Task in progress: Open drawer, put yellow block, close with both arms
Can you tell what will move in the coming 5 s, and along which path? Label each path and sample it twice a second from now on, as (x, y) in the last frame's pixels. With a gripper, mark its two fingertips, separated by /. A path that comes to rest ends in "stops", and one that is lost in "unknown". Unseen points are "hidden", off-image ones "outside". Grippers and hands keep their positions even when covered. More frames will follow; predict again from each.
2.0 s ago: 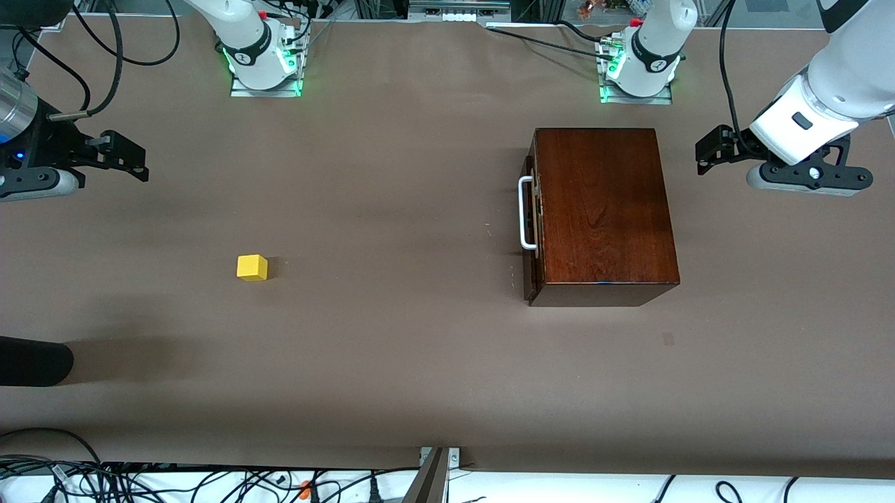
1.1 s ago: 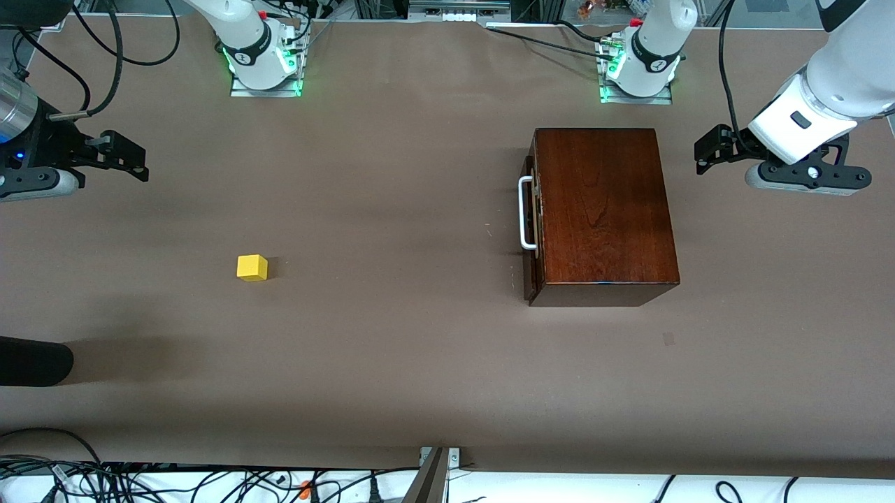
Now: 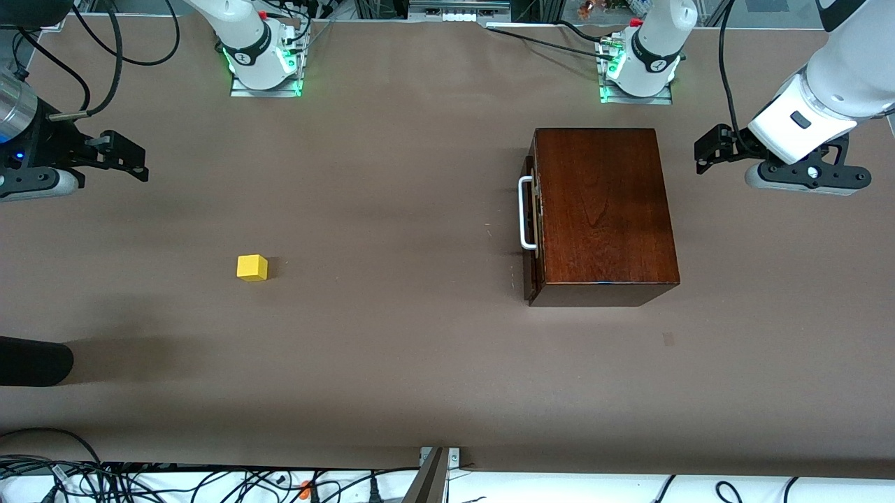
wooden drawer with white handle: (589, 214) (589, 214) (589, 214) (589, 214) (589, 214) (589, 214) (589, 214) (589, 214) (584, 214) (565, 214) (543, 214)
robot's left gripper: (700, 168)/(757, 173) (693, 166)/(750, 172) (601, 193)/(652, 198) (506, 202)/(552, 199) (498, 218)/(540, 213) (494, 217)/(534, 212) (494, 218)/(533, 214) (488, 214)/(525, 211) (484, 216)/(520, 213) (464, 217)/(501, 213) (438, 214)/(476, 212)

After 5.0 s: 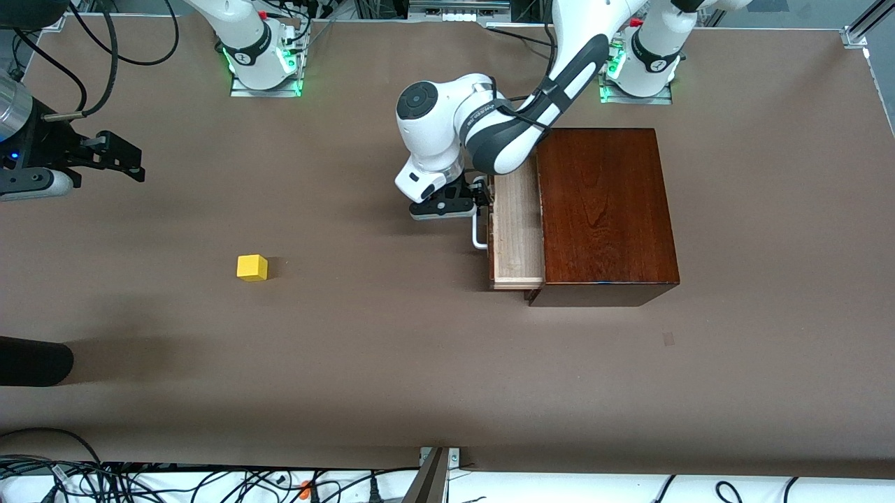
yellow block: (252, 267) (252, 267) (252, 267) (252, 267) (252, 267) (252, 267) (252, 267) (252, 267) (252, 267) (259, 276) (320, 260)
robot's left gripper: (438, 214)/(476, 212) (442, 204)/(483, 199) (509, 180)/(560, 174) (637, 183)/(695, 183) (727, 186)/(780, 188) (721, 182)/(774, 184) (720, 177)/(774, 180) stops
robot's right gripper: (82, 182)/(140, 177) (82, 182)/(140, 177) (82, 181)/(140, 176) (101, 189)/(157, 184) (158, 232)/(205, 226) (202, 254)/(242, 249) (220, 264)/(257, 260) (228, 263)/(263, 260) (237, 264)/(263, 263) (246, 274)/(267, 270) (298, 264)/(318, 249)

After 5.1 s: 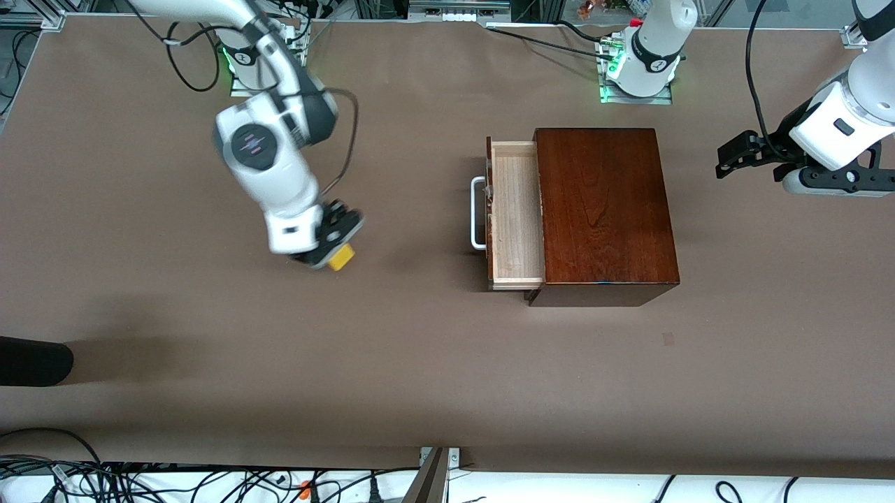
yellow block: (338, 254) (432, 190) (492, 157) (517, 168) (516, 182) (513, 185) stops
robot's left gripper: (720, 173)/(773, 175) (719, 172)/(773, 175) (719, 172)/(773, 175) (719, 172)/(772, 175) (719, 172)/(772, 175) (718, 172)/(772, 175) (717, 170)/(771, 173) (717, 170)/(770, 173) (717, 169)/(771, 173) (706, 161)/(760, 166) (634, 132)/(686, 153)
robot's right gripper: (321, 258)/(338, 241) (418, 200)/(427, 178) (484, 169)/(487, 148) (511, 187)/(513, 166) (509, 195)/(510, 175) (502, 198)/(502, 178) (502, 200)/(501, 180) (500, 205)/(498, 170) (468, 211)/(476, 171) (331, 265)/(363, 220) (175, 257)/(225, 220)

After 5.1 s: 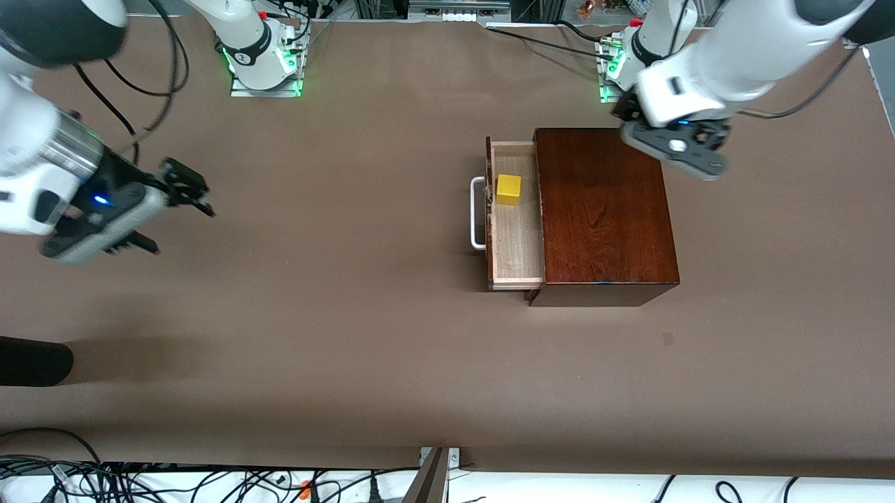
wooden drawer with white handle: (540, 214) (540, 214) (544, 214) (548, 214) (552, 214) (569, 214) (588, 214) stops
robot's left gripper: (623, 129)/(673, 153) (502, 159)/(528, 197) (435, 170)/(438, 207) (442, 191)/(440, 225) (476, 192)/(473, 228) (493, 189)/(492, 226) (515, 190)/(516, 228) (501, 176)/(506, 215) (554, 151)/(580, 191) (663, 163)/(710, 196) (739, 174)/(798, 175)
robot's right gripper: (159, 247)/(210, 214) (128, 172)/(182, 160) (104, 162)/(162, 156) (90, 152)/(151, 147) (90, 160)/(151, 155) stops

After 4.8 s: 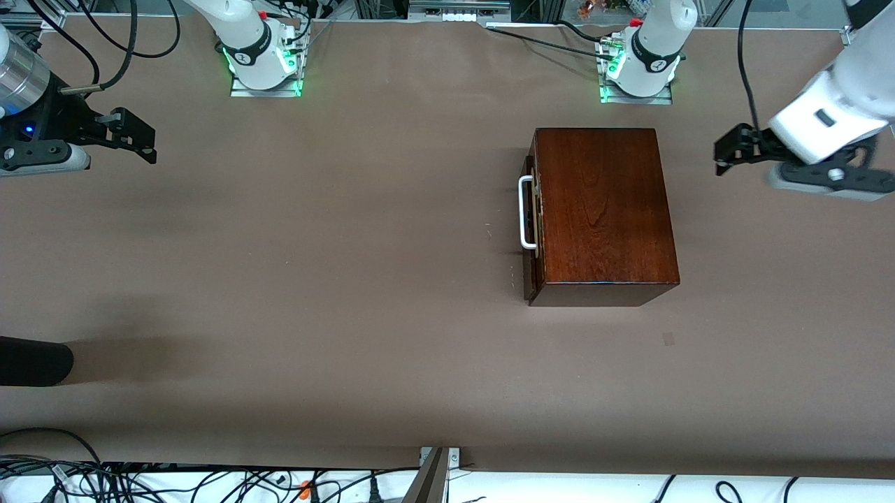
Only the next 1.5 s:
robot's left gripper: (720, 170)/(780, 178) (744, 169)/(799, 168) (738, 173)/(793, 172) (736, 178)/(790, 178)

